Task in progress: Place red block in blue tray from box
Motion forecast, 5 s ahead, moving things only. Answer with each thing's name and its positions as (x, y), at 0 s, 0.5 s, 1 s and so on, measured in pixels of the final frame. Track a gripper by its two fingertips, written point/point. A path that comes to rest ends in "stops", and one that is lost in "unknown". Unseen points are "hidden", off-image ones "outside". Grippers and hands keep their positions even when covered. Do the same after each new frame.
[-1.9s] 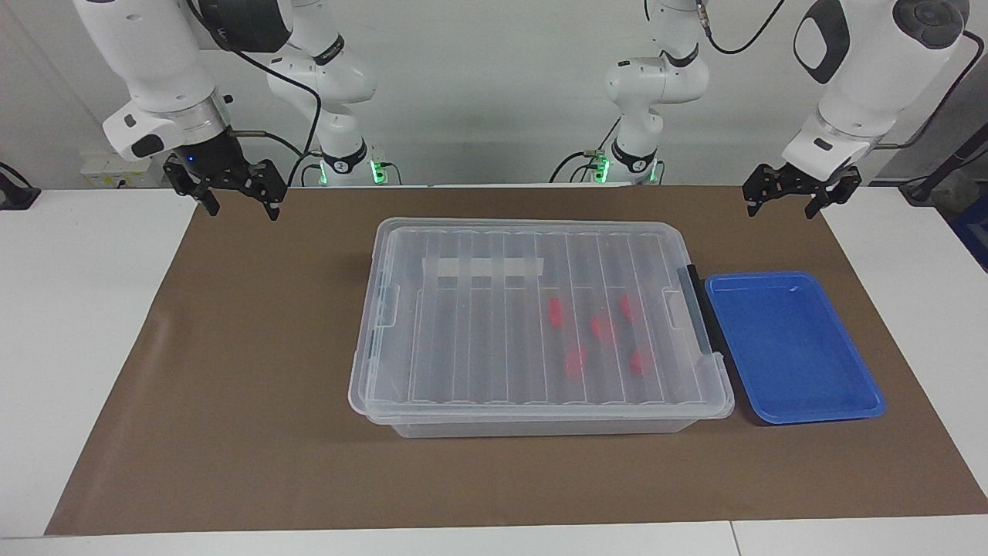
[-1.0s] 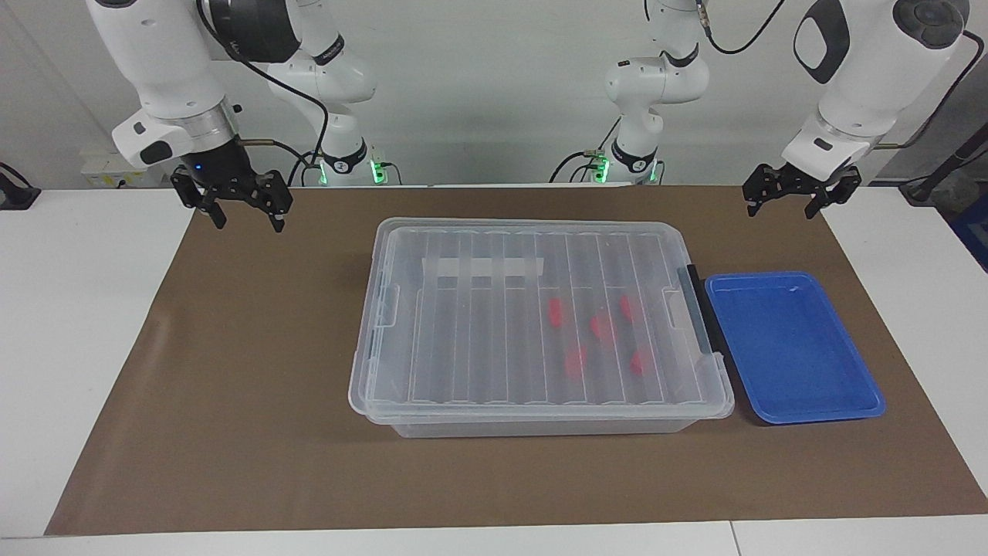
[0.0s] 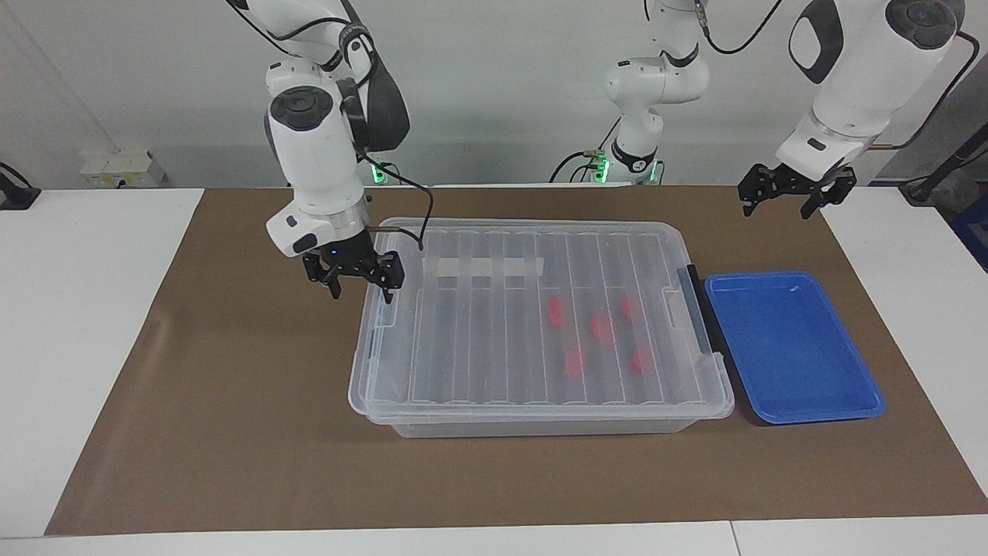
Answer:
clear plastic box lid: (534, 317) (534, 317) (532, 317) (499, 317) (449, 317) (402, 317) stops
robot's left gripper: (750, 212)/(804, 213) (737, 221)/(788, 216) (737, 222)/(787, 216) (737, 222)/(788, 216) (719, 230)/(768, 222) (662, 255)/(704, 240) (619, 303)/(658, 285) (595, 324)/(632, 309) (589, 326)/(625, 311) (580, 330)/(616, 318) (583, 332)/(610, 323)
robot's right gripper: (344, 298)/(392, 303) (340, 308)/(386, 314) (324, 311)/(371, 314) (293, 318)/(342, 317) (247, 324)/(298, 319) (197, 325)/(249, 317) (194, 325)/(247, 316) (193, 290)/(246, 286) (200, 256)/(254, 257) (208, 224)/(264, 226) (217, 228)/(273, 230)

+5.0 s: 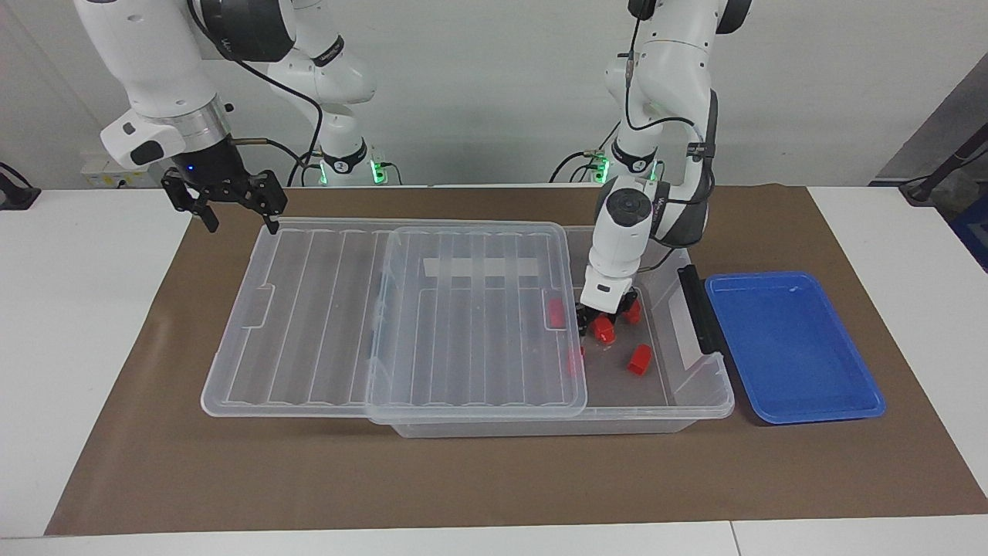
red block: (602, 327) (610, 322) (621, 314) (671, 296) (795, 285) (794, 301) (782, 308) (769, 320) stops
robot's left gripper: (583, 332)/(610, 322) (590, 330)/(603, 326) (618, 306)/(633, 301) (697, 269)/(714, 266) (798, 267)/(815, 266) (780, 297)/(796, 297) (769, 305)/(784, 304) (755, 318)/(770, 316) (752, 320)/(766, 318) (740, 318)/(777, 313) (758, 294)/(799, 290)
robot's right gripper: (217, 228)/(273, 230) (215, 227)/(272, 229) (214, 221)/(270, 224) (214, 219)/(270, 222) (210, 215)/(266, 218) (208, 209)/(265, 213) (208, 211)/(264, 215) (186, 242)/(240, 249) (167, 284)/(213, 290) (197, 316)/(200, 316) (206, 318)/(206, 318)

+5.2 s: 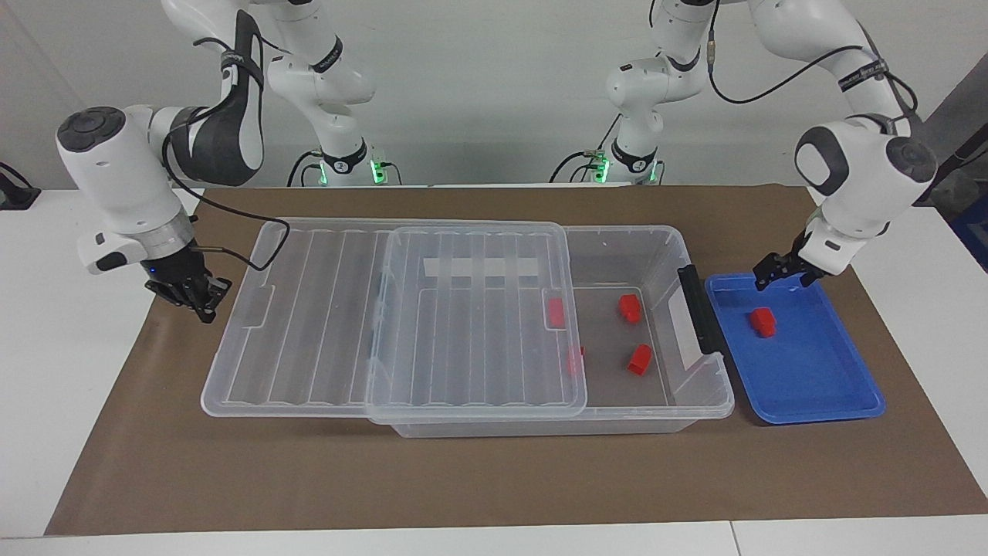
clear plastic box lid: (398, 317) (415, 315) (457, 315) (507, 315) (527, 315) (531, 316) stops
robot's left gripper: (770, 261)/(814, 258) (778, 213)/(825, 210) (752, 218)/(800, 219) (758, 196)/(810, 198) stops
robot's right gripper: (215, 319)/(216, 319) (242, 319)/(243, 319) (280, 316)/(281, 316) (337, 309)/(338, 309) (353, 306)/(353, 306) (361, 304)/(362, 304) (356, 303)/(356, 303) (287, 284)/(290, 284) (231, 240)/(270, 243) (203, 212)/(258, 216) (204, 210)/(259, 215)

